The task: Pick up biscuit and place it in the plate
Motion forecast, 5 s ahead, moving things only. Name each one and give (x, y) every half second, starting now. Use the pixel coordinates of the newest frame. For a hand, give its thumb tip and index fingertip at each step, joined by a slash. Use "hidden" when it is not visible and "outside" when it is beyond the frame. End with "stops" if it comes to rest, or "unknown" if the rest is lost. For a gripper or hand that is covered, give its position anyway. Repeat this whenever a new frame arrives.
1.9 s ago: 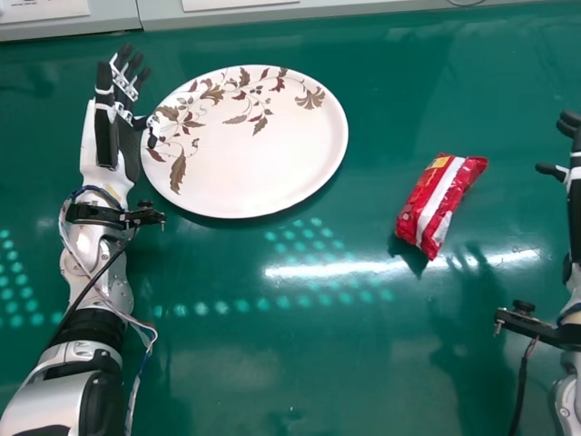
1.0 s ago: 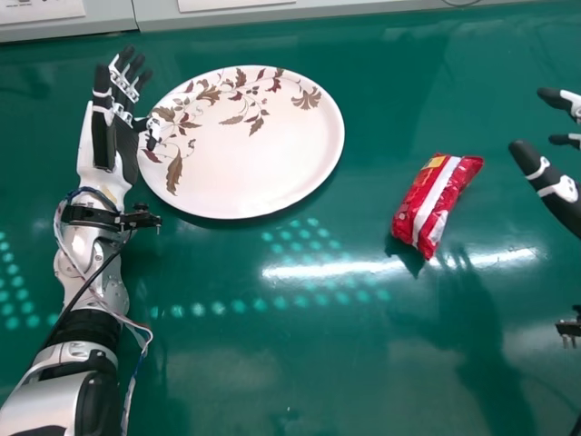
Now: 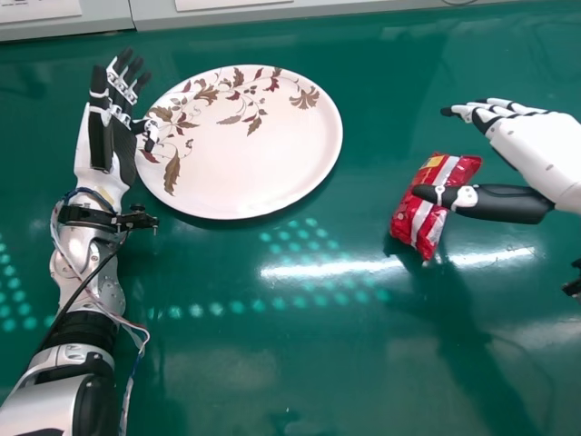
red biscuit packet: (436, 202) (436, 202) (436, 202) (436, 202) (436, 202) (435, 202) (429, 202) (420, 190) (416, 175) (415, 148) (393, 105)
left robot hand: (98, 68)/(129, 50) (102, 69)/(131, 51) (105, 70)/(134, 52) (107, 71)/(135, 53) (104, 70)/(132, 52) (98, 68)/(126, 50) (94, 68)/(123, 48) (88, 70)/(118, 51) (78, 70)/(108, 51) stops
right robot hand: (413, 190)/(442, 112) (426, 208)/(440, 125) (439, 226)/(437, 139) (447, 241)/(431, 151) (447, 237)/(425, 149) (438, 237)/(413, 155) (432, 238)/(401, 165) (399, 220)/(398, 165) (384, 199)/(397, 153) (376, 172)/(397, 123) (348, 131)/(374, 75)

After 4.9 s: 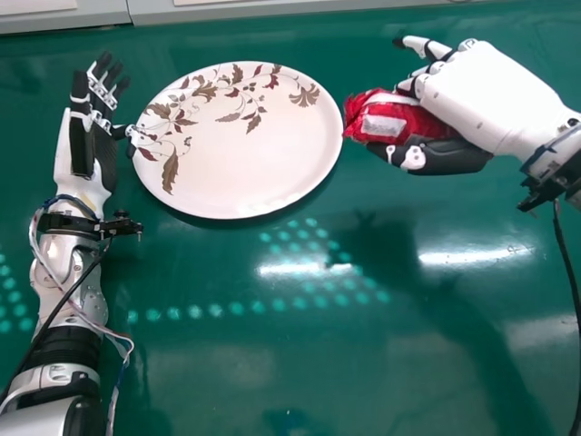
red biscuit packet: (411, 120) (320, 44) (295, 63) (277, 81) (279, 94) (264, 101) (249, 100) (255, 104) (262, 108) stops
left robot hand: (79, 73)/(108, 54) (85, 67)/(115, 49) (84, 64)/(115, 45) (83, 61)/(115, 42) (84, 61)/(116, 41) (85, 60)/(116, 40) (85, 58)/(116, 38) (87, 59)/(119, 38) (89, 59)/(121, 37) (94, 60)/(123, 39) (104, 64)/(129, 46)
right robot hand: (367, 146)/(394, 92) (271, 71)/(296, 8) (253, 80)/(279, 30) (241, 91)/(268, 51) (248, 105)/(273, 68) (233, 114)/(254, 76) (218, 114)/(238, 72) (224, 115)/(238, 55) (232, 70)/(245, 25) (327, 1)/(325, 2) (556, 3)/(507, 5)

